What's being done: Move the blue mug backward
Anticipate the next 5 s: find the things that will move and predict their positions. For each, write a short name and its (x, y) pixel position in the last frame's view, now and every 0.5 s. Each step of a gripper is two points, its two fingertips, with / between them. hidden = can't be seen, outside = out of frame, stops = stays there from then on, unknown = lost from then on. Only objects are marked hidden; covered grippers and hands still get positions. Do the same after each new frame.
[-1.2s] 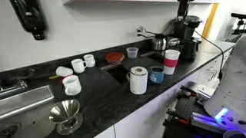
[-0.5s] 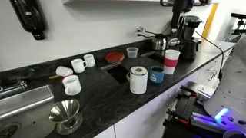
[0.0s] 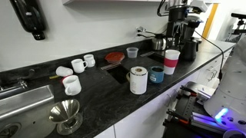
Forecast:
blue mug: (156, 74) (156, 74) (156, 74) (156, 74) (156, 74) (156, 74) (156, 74) (157, 75) (157, 73) (154, 68) (151, 64)
robot gripper: (169, 43)/(175, 46) (168, 46)/(175, 49) (164, 51)/(174, 54) (161, 54)/(173, 57) (159, 57)/(171, 59) (157, 62)/(170, 62) (157, 68)/(172, 68) (159, 71)/(169, 72) (161, 71)/(165, 72) (158, 65)/(161, 65) (154, 61)/(158, 62)

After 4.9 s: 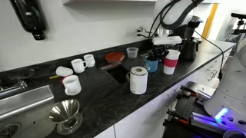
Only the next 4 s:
blue mug: (151, 64) (151, 65) (149, 64) (146, 62) (145, 62) (141, 61) (138, 61) stops
robot gripper: (155, 61)/(158, 61) (154, 62)/(158, 62) (152, 61)/(155, 62) (149, 60)/(152, 61) (147, 59)/(150, 61) (142, 60)/(145, 61) (139, 60)/(141, 62) (138, 59)/(139, 64) (137, 56)/(139, 62)

